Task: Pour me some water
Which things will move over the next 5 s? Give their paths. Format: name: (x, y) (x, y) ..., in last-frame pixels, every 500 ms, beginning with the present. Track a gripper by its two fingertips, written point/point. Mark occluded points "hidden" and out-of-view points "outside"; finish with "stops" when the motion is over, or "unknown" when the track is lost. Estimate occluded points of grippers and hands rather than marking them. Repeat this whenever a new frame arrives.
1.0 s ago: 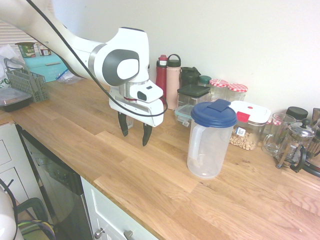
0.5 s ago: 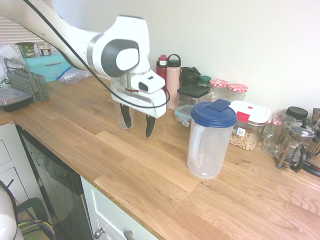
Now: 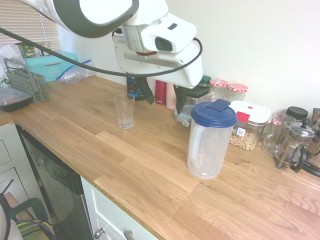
clear pitcher with blue lid: (210, 139) (210, 139) (210, 139) (210, 138) (210, 138) (205, 131) (178, 97) (146, 89) (143, 102) stops
gripper: (178, 108)/(153, 99) (203, 137)/(176, 126) (216, 140)/(190, 129) (211, 137)/(193, 130) (204, 136)/(198, 134) (201, 135)/(198, 134) (176, 87)/(173, 87) (147, 73)/(144, 74) (144, 82)/(142, 83) stops

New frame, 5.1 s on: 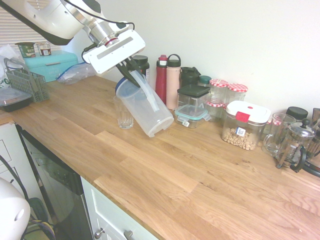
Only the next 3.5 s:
clear pitcher with blue lid: (144, 104) (154, 102) (164, 100) (174, 103) (192, 118) (206, 120) (199, 125) (198, 129)
gripper: (143, 78)/(141, 80) (135, 59)/(133, 61) (152, 57)/(149, 58) (174, 94)/(172, 94) (189, 115)/(187, 114) (191, 117)/(189, 116) (187, 123)/(185, 122) (185, 125)/(184, 124)

